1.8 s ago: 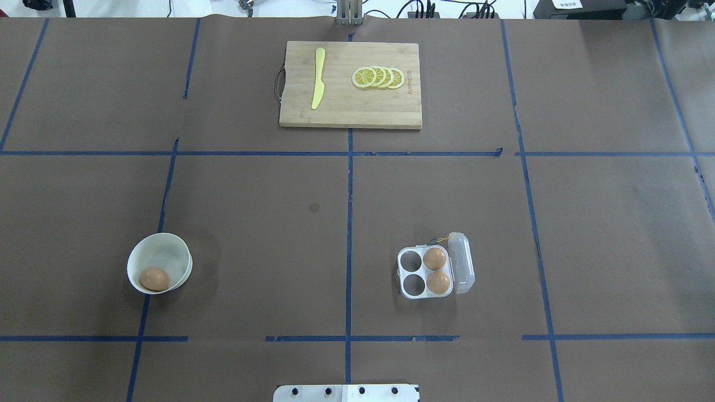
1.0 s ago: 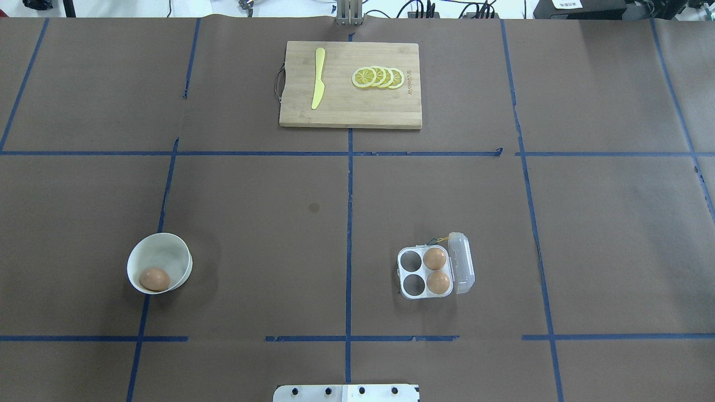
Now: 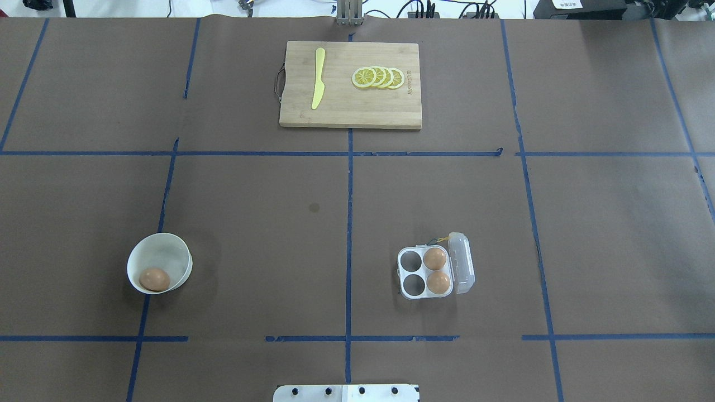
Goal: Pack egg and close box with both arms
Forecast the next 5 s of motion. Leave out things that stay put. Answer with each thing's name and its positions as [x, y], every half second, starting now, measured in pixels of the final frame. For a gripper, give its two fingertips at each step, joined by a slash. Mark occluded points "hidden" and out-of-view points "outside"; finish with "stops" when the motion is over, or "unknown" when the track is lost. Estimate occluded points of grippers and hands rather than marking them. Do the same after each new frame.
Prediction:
robot's left gripper: outside outside outside/[17, 159] [61, 204]/[97, 203] [116, 241]/[150, 243] [135, 261]/[166, 269] [138, 255]/[166, 272] [147, 251]/[174, 269] [146, 253]/[173, 270] [145, 256]/[172, 274] [144, 258]/[171, 276]

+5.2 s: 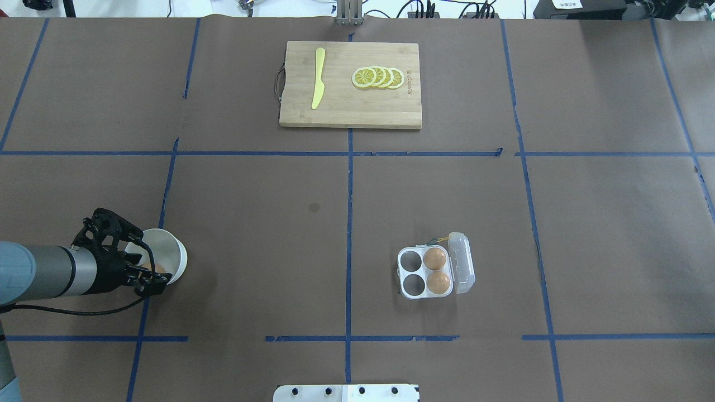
brown egg: [151, 274] [149, 274] [152, 270] [193, 257] [268, 236] [342, 218] [396, 236] [425, 254] [427, 260] [422, 270] [416, 281]
robot's left gripper: [144, 259]/[171, 277] [146, 260]/[171, 277] [150, 259]/[172, 273] [168, 237]/[190, 252] [239, 212]/[263, 218] [338, 211]/[364, 208] [397, 230]/[422, 225] [419, 249]/[444, 242] [420, 255]/[445, 249] [415, 257]/[449, 250] [415, 256]/[453, 250]

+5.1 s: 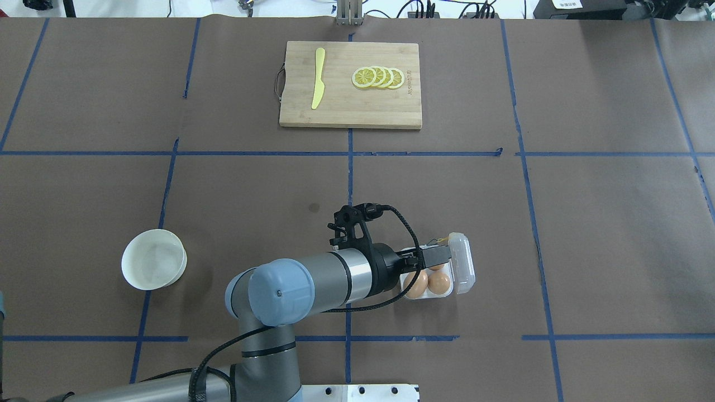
brown egg: [416, 283] [416, 283] [416, 283] [416, 283] [416, 283] [416, 283] [411, 281] [401, 279] stops
clear plastic egg box: [436, 268] [436, 268] [436, 268] [436, 268] [436, 268] [436, 268] [428, 268] [413, 269] stops
robot's left gripper: [413, 256]/[451, 251] [361, 227]/[405, 227] [234, 133]/[279, 147] [39, 71]/[81, 99] outside outside outside outside outside outside outside
robot's right gripper: outside outside outside [667, 159]/[694, 159] [592, 198]/[592, 198] [529, 246]/[529, 246] [439, 274]/[439, 274] [429, 262]/[429, 262] [490, 221]/[490, 221] [617, 170]/[617, 170] outside

